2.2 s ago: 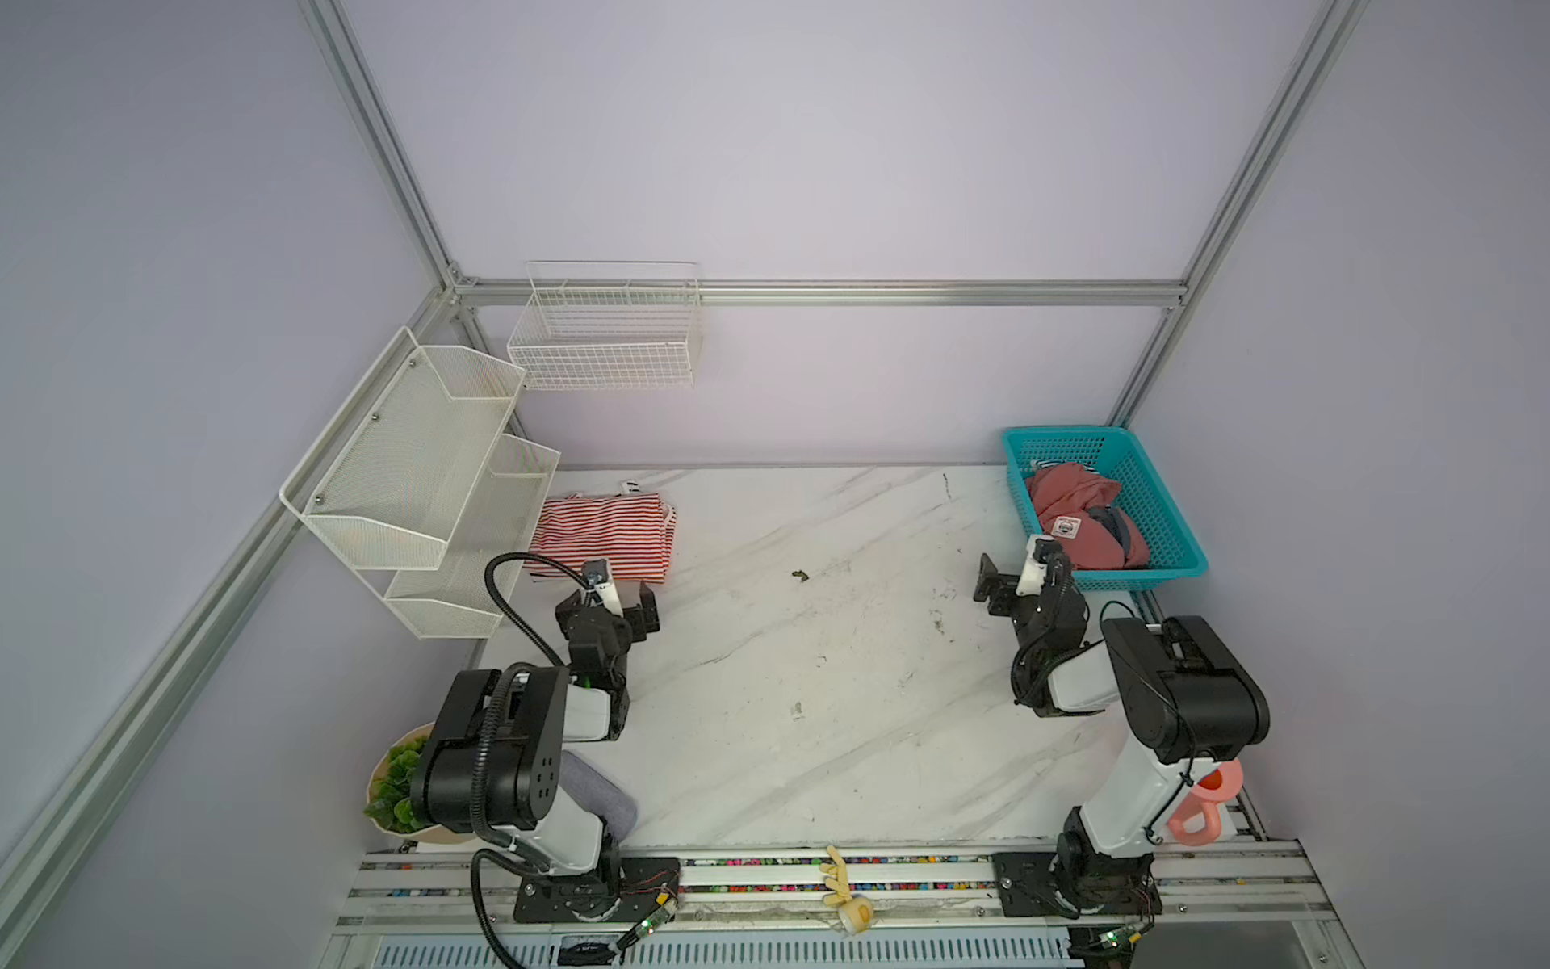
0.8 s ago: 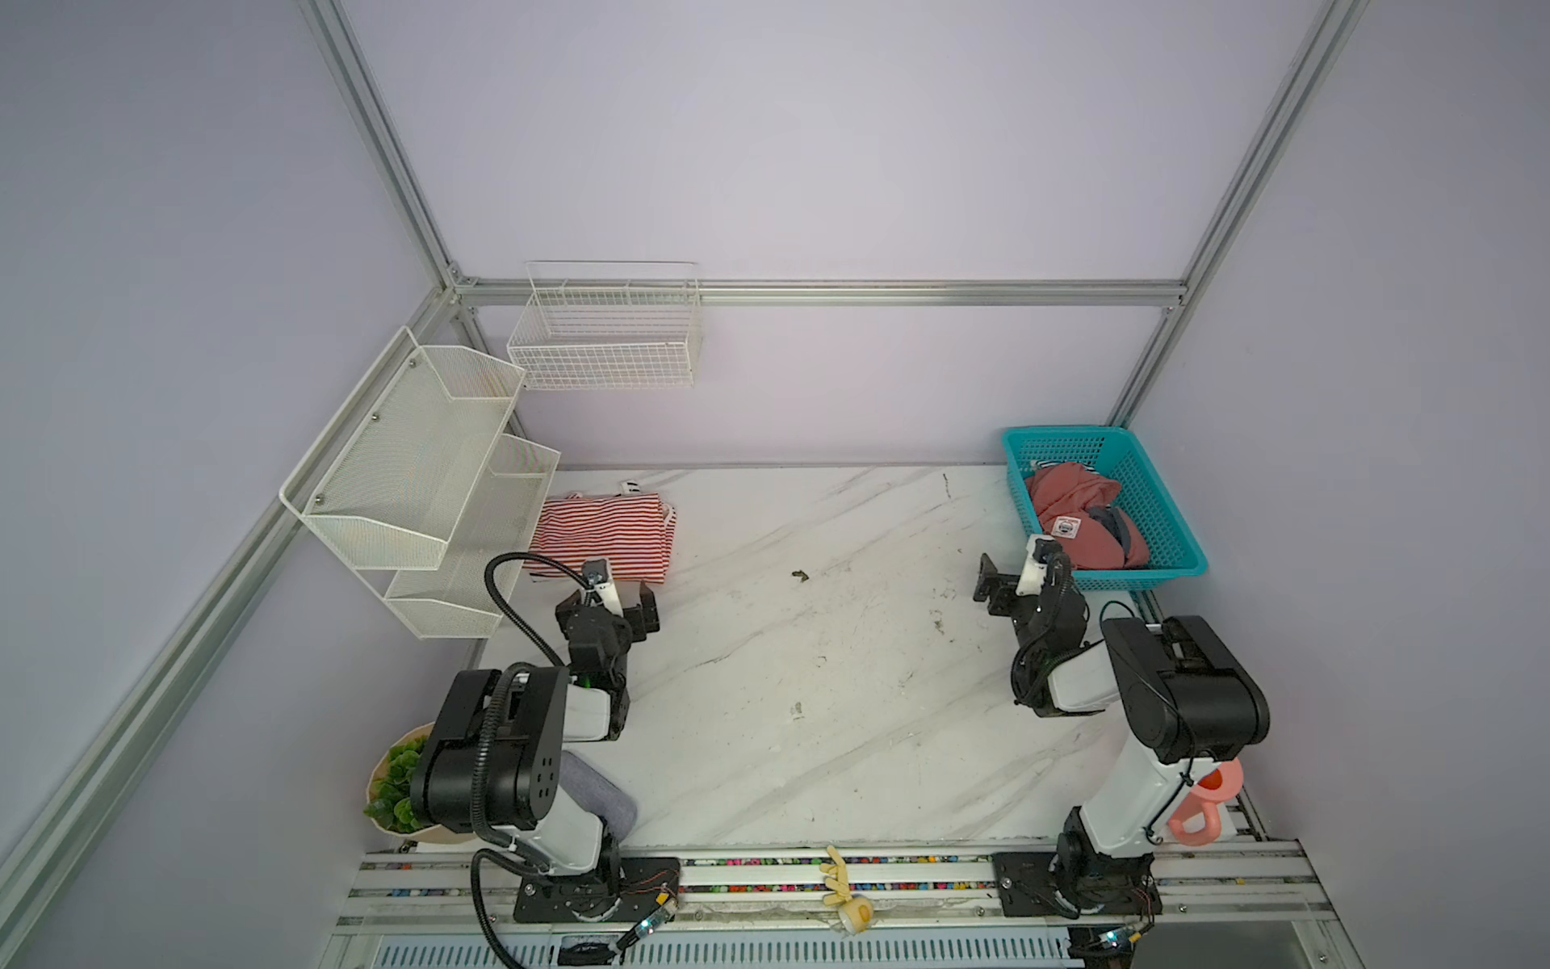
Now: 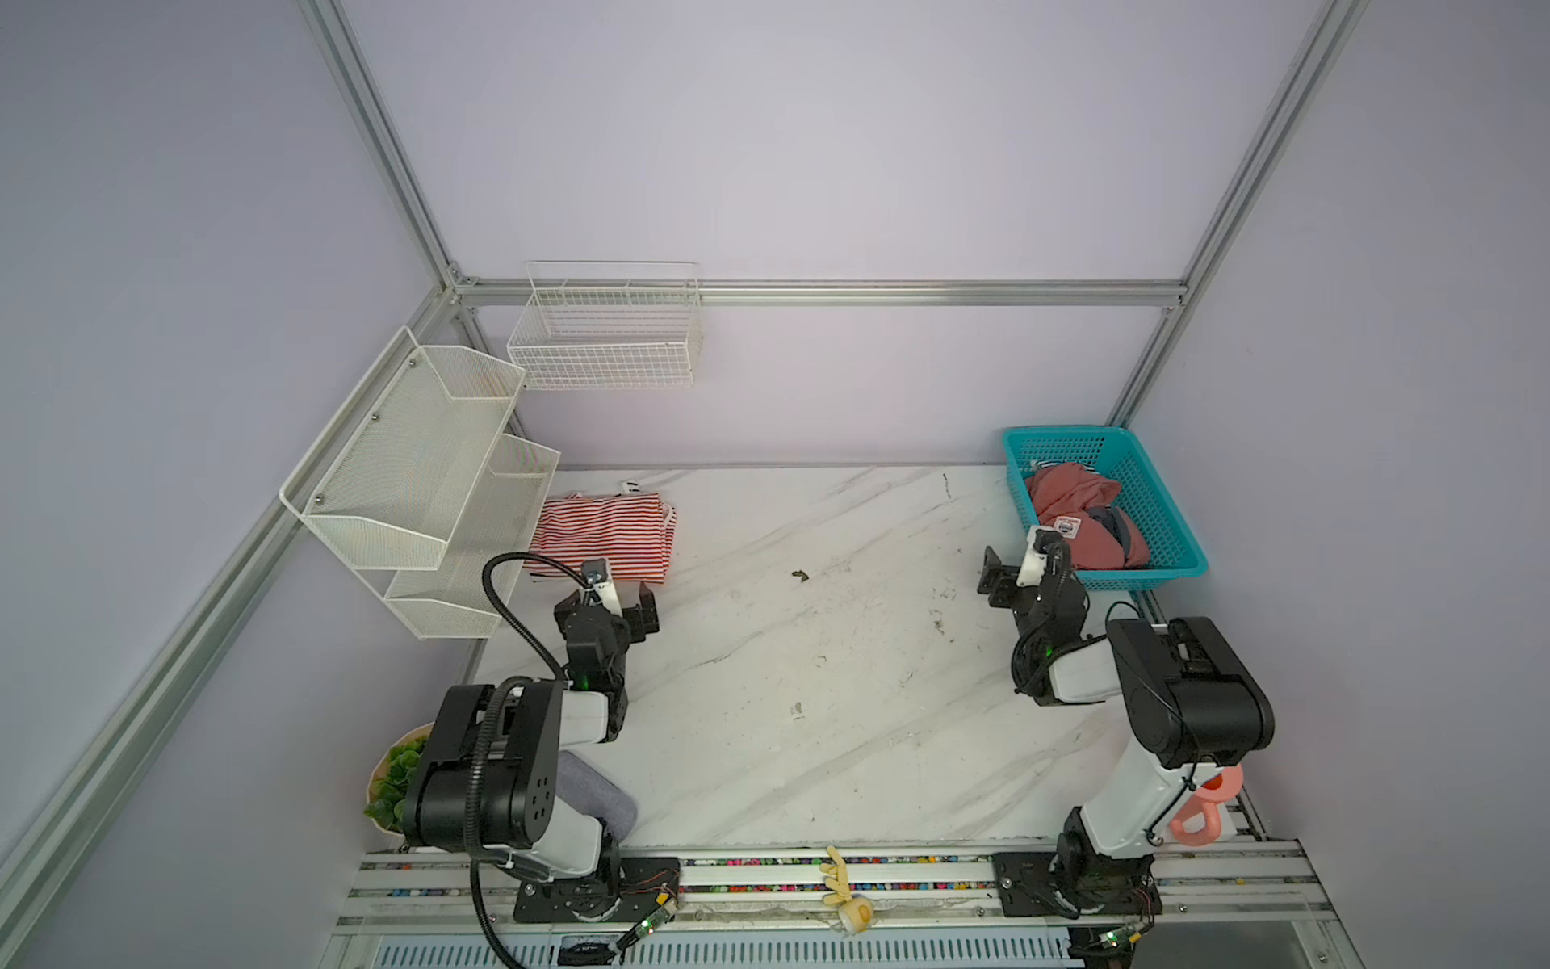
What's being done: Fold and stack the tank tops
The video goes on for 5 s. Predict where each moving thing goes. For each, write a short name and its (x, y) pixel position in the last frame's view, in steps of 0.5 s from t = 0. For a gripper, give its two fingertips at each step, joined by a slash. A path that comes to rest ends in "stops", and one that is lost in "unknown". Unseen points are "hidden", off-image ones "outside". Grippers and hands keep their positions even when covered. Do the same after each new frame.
red tank top with dark trim: (1087, 518) (1087, 518) (1087, 518) (1087, 518) (1086, 517) (1085, 516) (1089, 511) (1084, 500) (1028, 481) (961, 475) (910, 514)
robot's left gripper: (583, 591)/(641, 584) (619, 573)/(678, 575) (662, 548)/(717, 554) (687, 565)/(739, 574) (689, 569)/(741, 579) (689, 569)/(741, 579) (689, 569)/(741, 579) (689, 569)/(741, 577) (686, 559)/(739, 567) (682, 544)/(735, 553) (677, 538)/(731, 546)
robot's right gripper: (987, 550)/(1035, 553) (990, 503)/(1036, 506) (1033, 446)/(1083, 459) (1040, 503)/(1074, 519) (1036, 522)/(1058, 534) (1048, 536)/(1062, 544) (1062, 537)/(1062, 537) (1122, 422)/(1122, 422) (1163, 260)/(1163, 260) (993, 227)/(993, 227) (844, 360)/(844, 359)

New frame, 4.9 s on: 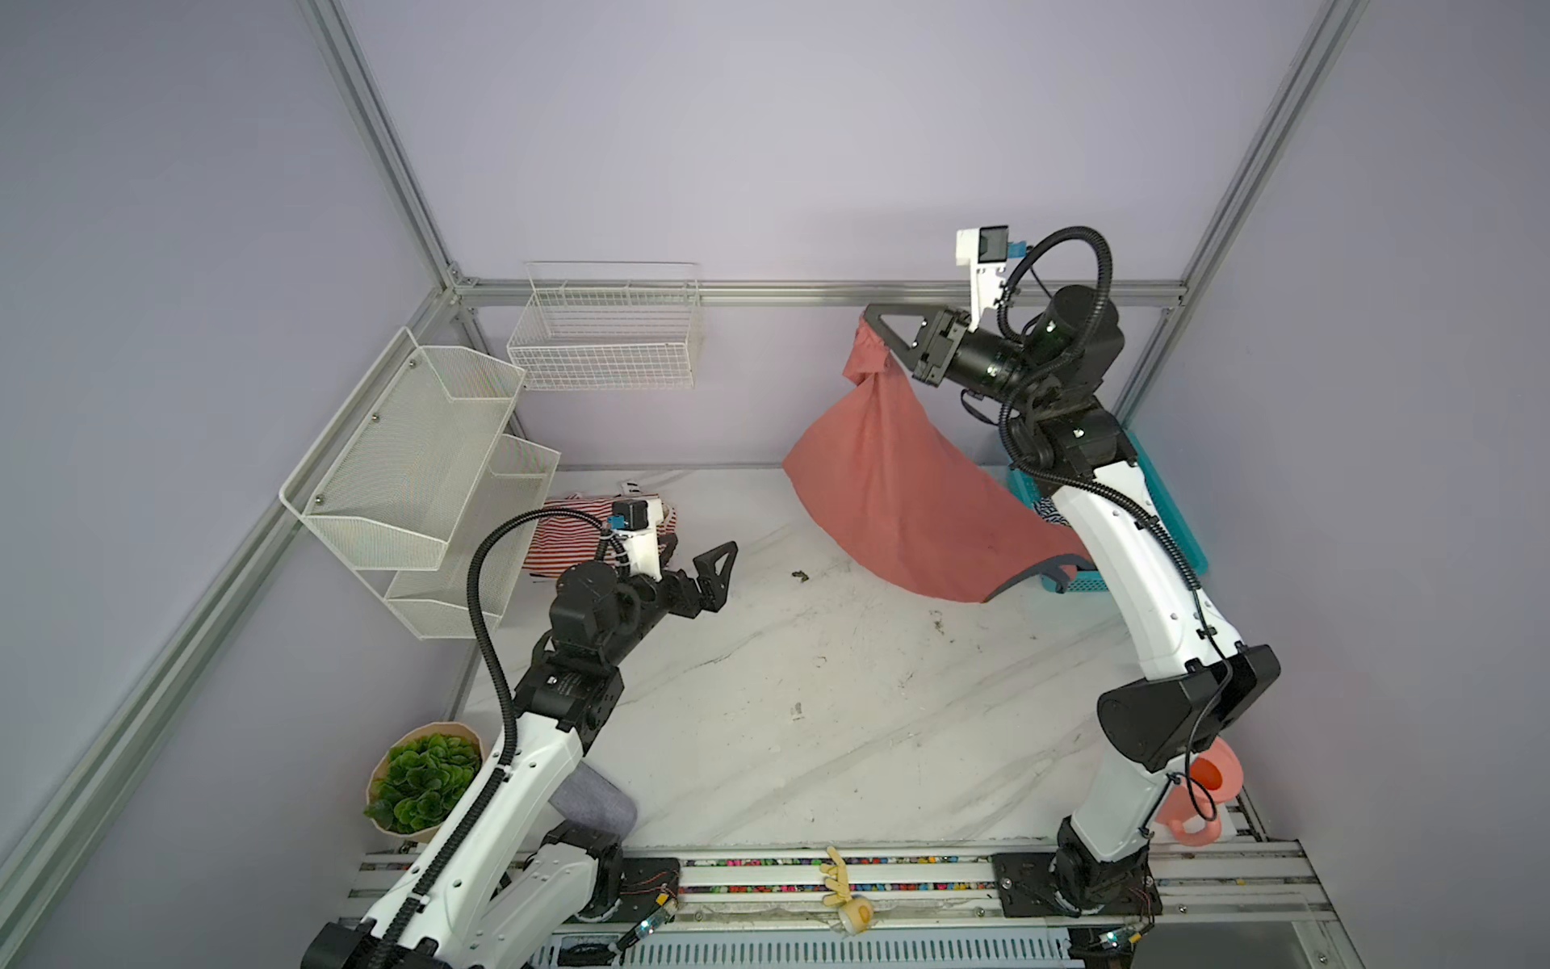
red tank top with dark trim: (911, 497) (909, 573) (915, 585) (899, 601) (899, 601) (899, 601) (899, 598) (903, 592) stops
robot's left gripper: (679, 536)/(733, 545) (668, 538)/(724, 547) (662, 540)/(719, 550) (663, 545)/(720, 550) (676, 568)/(727, 567) (683, 553)/(724, 552) (691, 583)/(717, 583) (712, 585)/(712, 585) (723, 632)/(723, 632) (711, 626)/(738, 623) (699, 631)/(719, 630)
robot's right gripper: (866, 310)/(866, 310) (861, 446)/(861, 446) (789, 497)/(790, 497) (764, 526)/(787, 524) (843, 632)/(862, 631) (856, 649)/(881, 650) (872, 643)/(872, 643) (890, 584)/(890, 584) (879, 555)/(891, 555) (883, 550)/(909, 549) (891, 610)/(909, 610)

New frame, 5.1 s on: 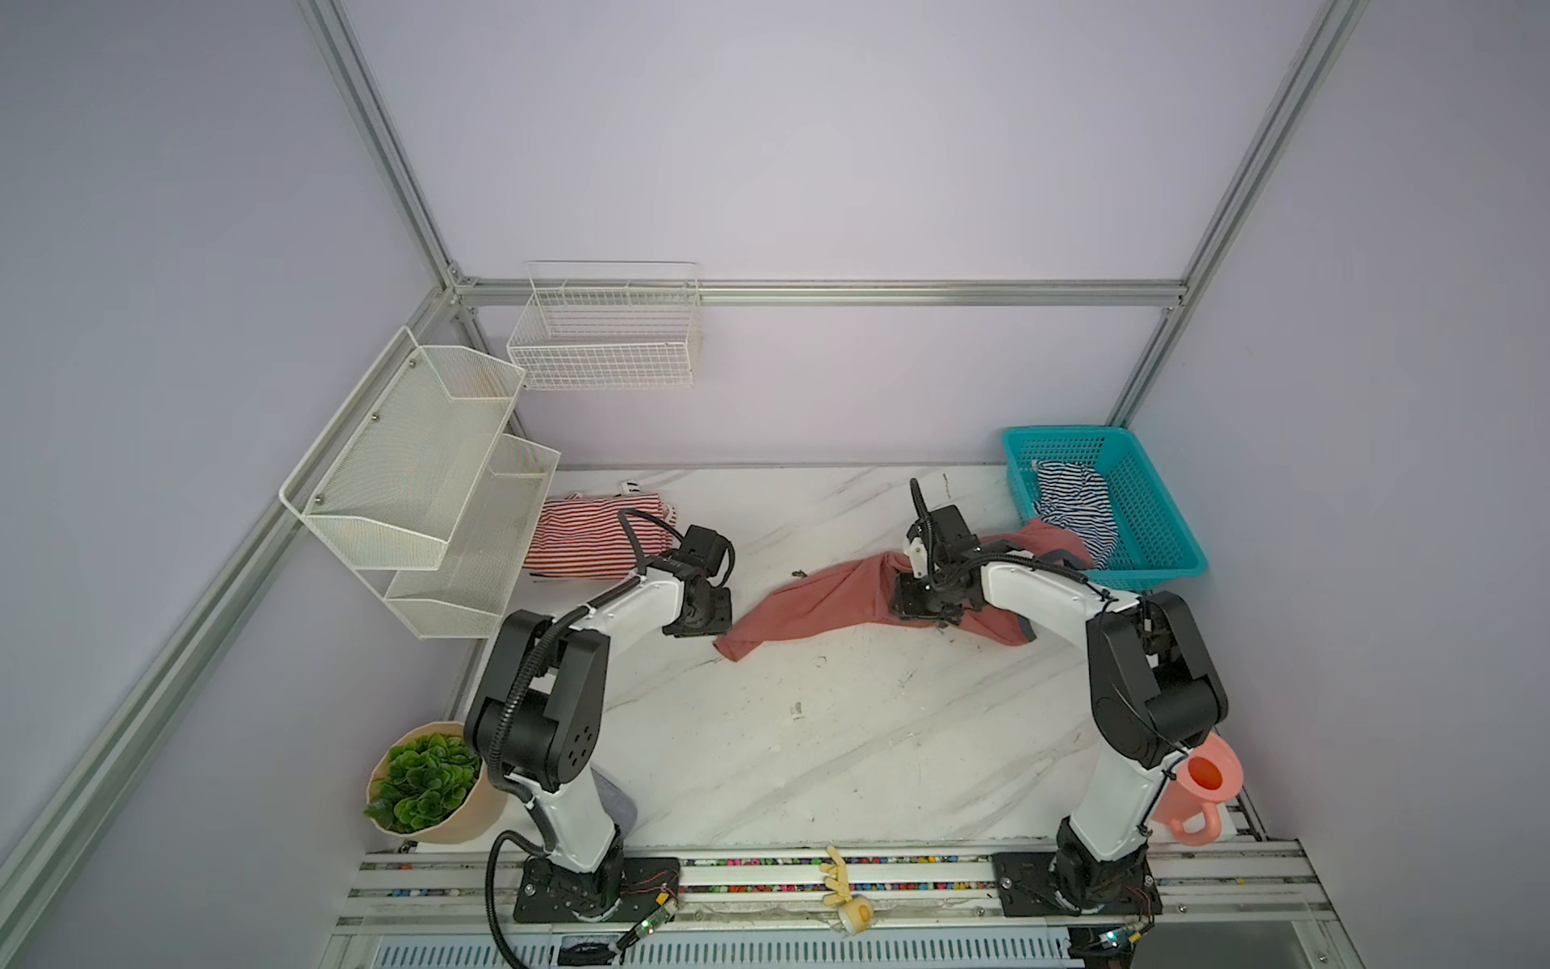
robot's right gripper: (890, 609)/(909, 610) (896, 611)/(908, 612) (895, 607)/(896, 607) (866, 570)/(866, 570) (836, 606)/(858, 603) (856, 622)/(860, 622) (856, 610)/(859, 611) (847, 606)/(850, 607) (838, 594)/(846, 595) (831, 586)/(843, 588) (821, 584)/(838, 588)

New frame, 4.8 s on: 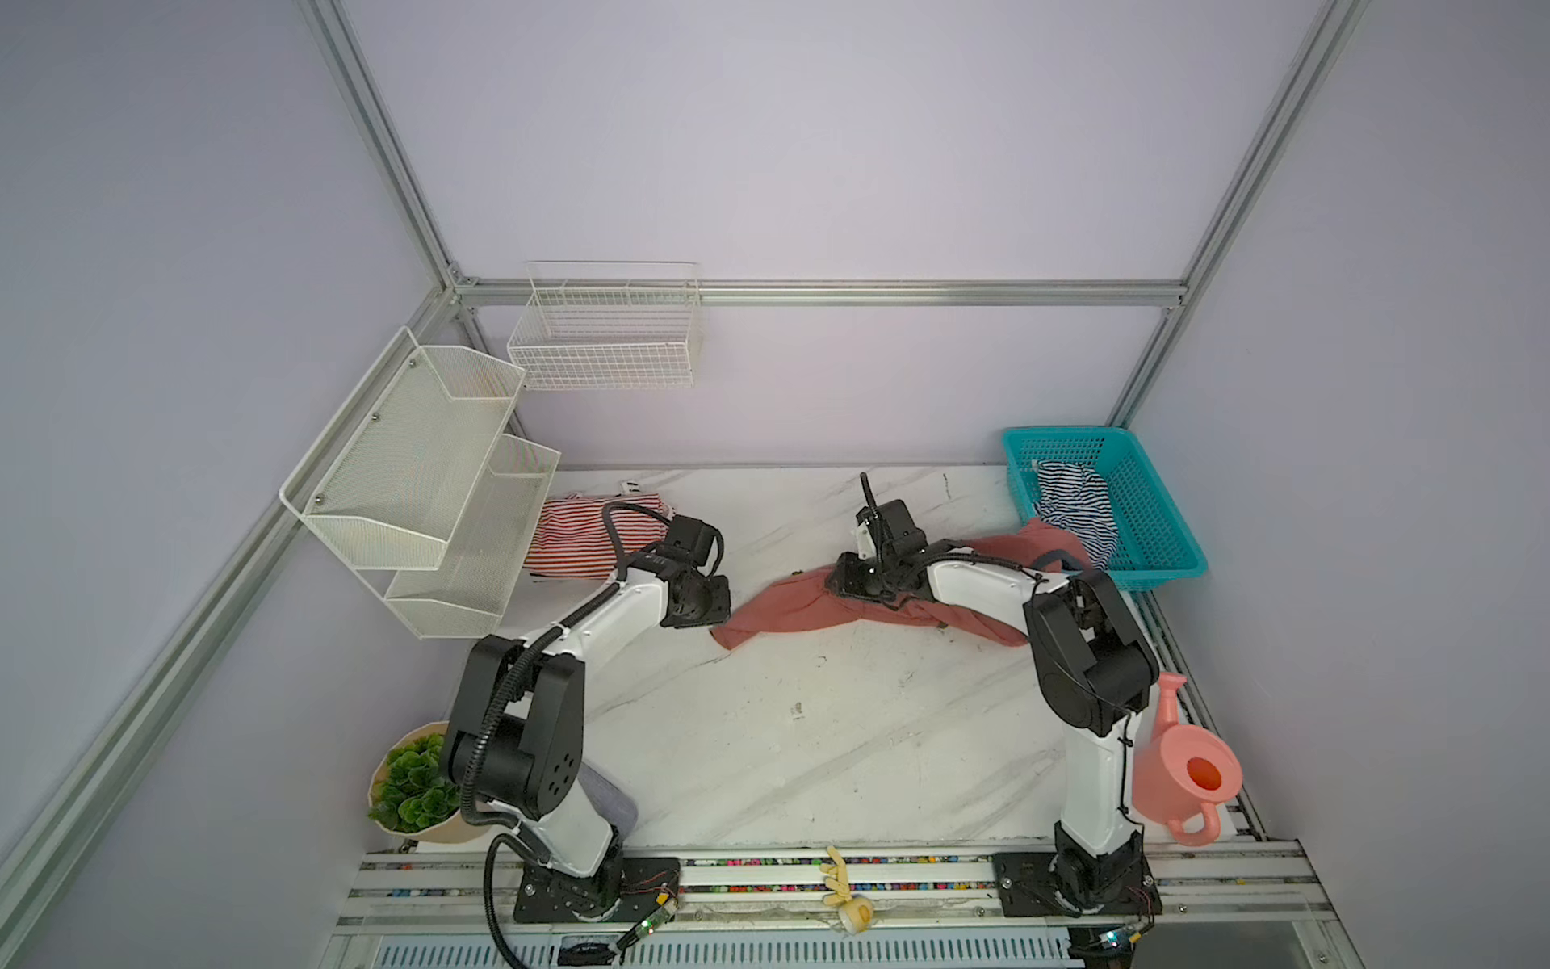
red tank top with dark trim: (903, 589) (903, 589) (903, 589) (902, 590) (898, 597) (896, 606) (896, 606) (896, 606) (896, 606) (869, 551) (816, 448)
robot's left gripper: (703, 611)/(722, 609) (703, 612)/(723, 609) (703, 612)/(723, 609) (703, 612)/(723, 609) (703, 609)/(725, 607) (710, 622)/(730, 620) (720, 638)/(738, 635) (723, 656)/(739, 654) (734, 663)/(734, 663) (722, 486)/(722, 486) (657, 320)/(657, 320)
robot's right gripper: (824, 584)/(839, 587) (818, 586)/(833, 590) (827, 590)/(827, 590) (853, 584)/(853, 584) (915, 631)/(915, 631) (950, 649)/(951, 649) (951, 649)/(951, 649) (951, 650)/(951, 650) (952, 647)/(952, 647) (983, 492)/(984, 492) (984, 323)/(984, 323)

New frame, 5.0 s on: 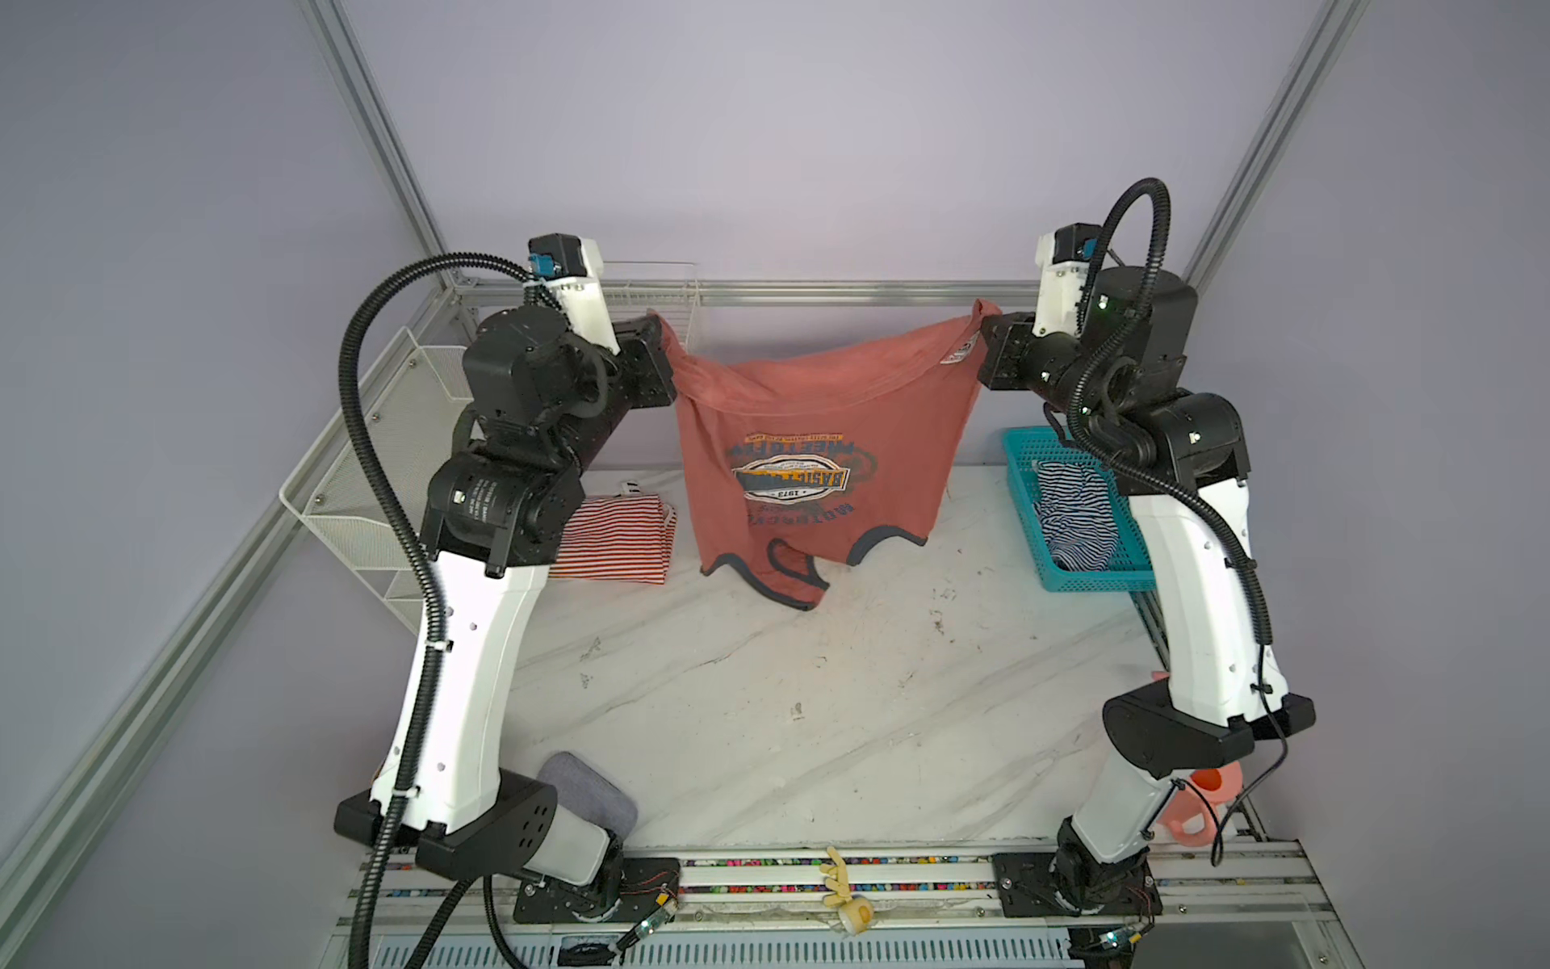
red tank top with dark trim: (816, 448) (814, 508) (814, 459) (848, 375) (848, 477) (848, 580) (849, 608) (855, 632) stops
robot's left gripper: (657, 320)/(657, 320) (686, 427)/(686, 427) (713, 304)/(713, 304) (698, 267)/(698, 267) (758, 570)/(758, 570) (765, 658)/(765, 658) (747, 706)/(749, 706) (711, 730)/(735, 730) (754, 618)/(785, 618) (781, 601)/(805, 600) (785, 613)/(808, 611)
robot's right gripper: (984, 323)/(984, 323) (963, 415)/(963, 415) (945, 323)/(946, 323) (1022, 294)/(1023, 294) (942, 541)/(942, 541) (940, 635)/(940, 635) (959, 692)/(963, 693) (970, 700)/(992, 706) (930, 623)/(931, 623) (898, 514)/(898, 514) (881, 484)/(881, 484)

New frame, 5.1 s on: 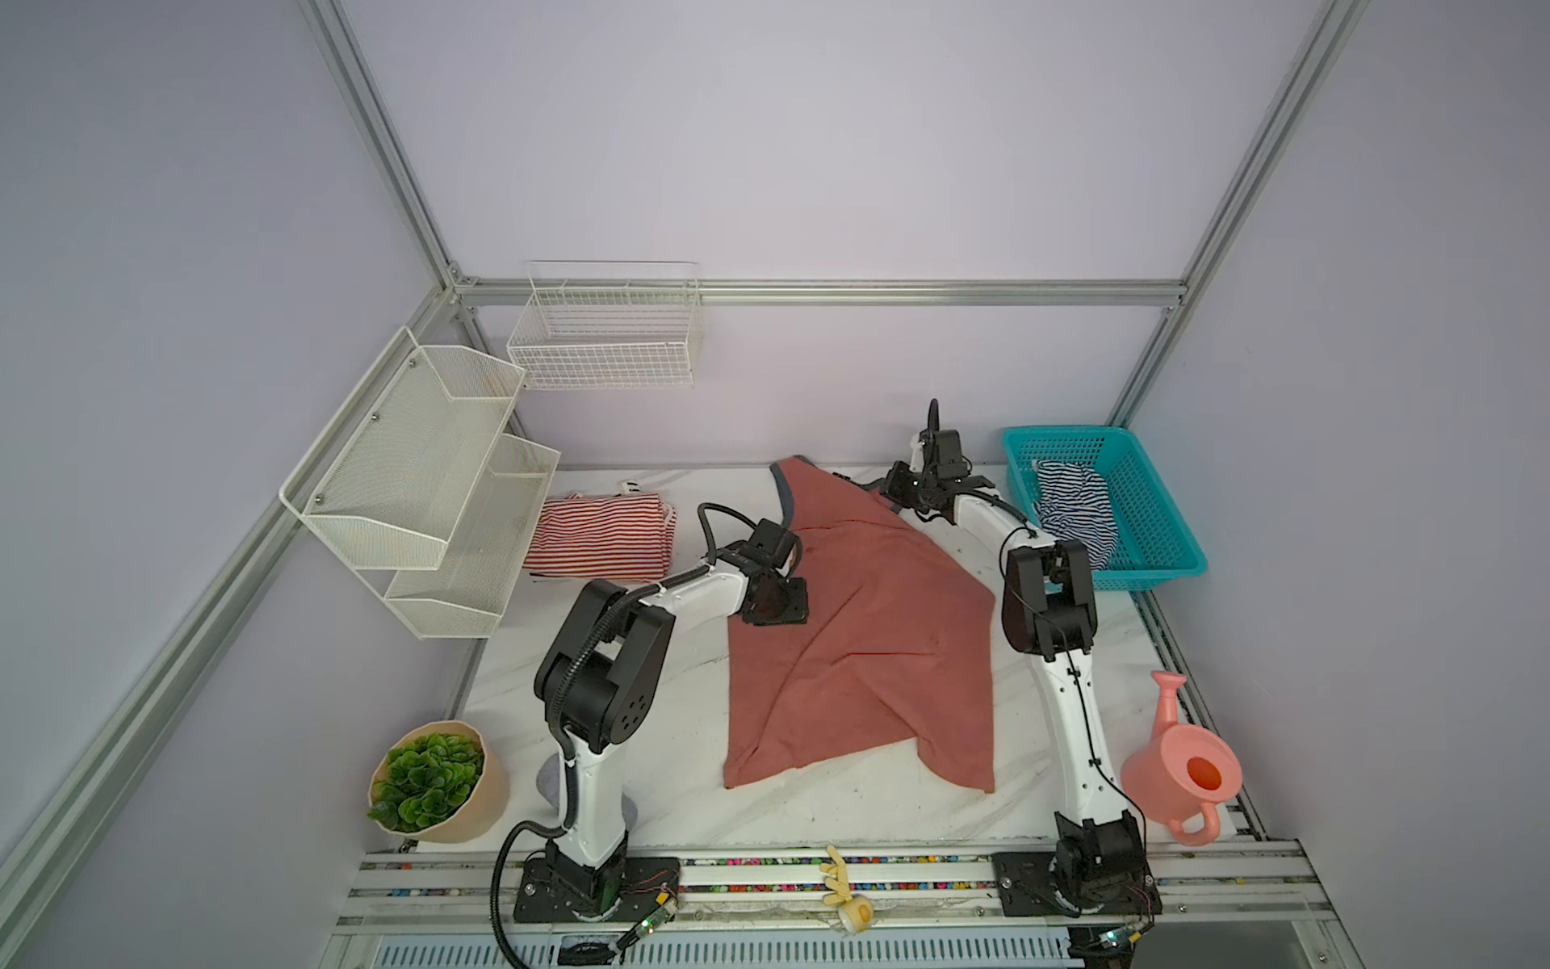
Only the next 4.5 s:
red tank top with dark trim: (855, 632) (855, 632) (858, 638) (869, 656) (868, 671) (862, 678) (862, 678) (868, 671) (878, 659) (885, 642)
robot's left gripper: (785, 613)/(808, 611) (785, 621)/(808, 619) (780, 647)/(803, 645) (789, 686)/(813, 684) (787, 667)/(825, 671) (807, 471)/(839, 472) (820, 510)/(844, 510) (807, 518)/(829, 515) (783, 538)/(803, 532) (745, 578)/(765, 567)
robot's right gripper: (881, 484)/(881, 484) (893, 493)/(893, 493) (899, 481)/(899, 481) (890, 470)/(890, 470) (878, 469)/(878, 469) (881, 531)/(883, 531) (904, 609)/(907, 610) (915, 648)/(918, 649) (916, 647)/(919, 648) (921, 571)/(924, 572)

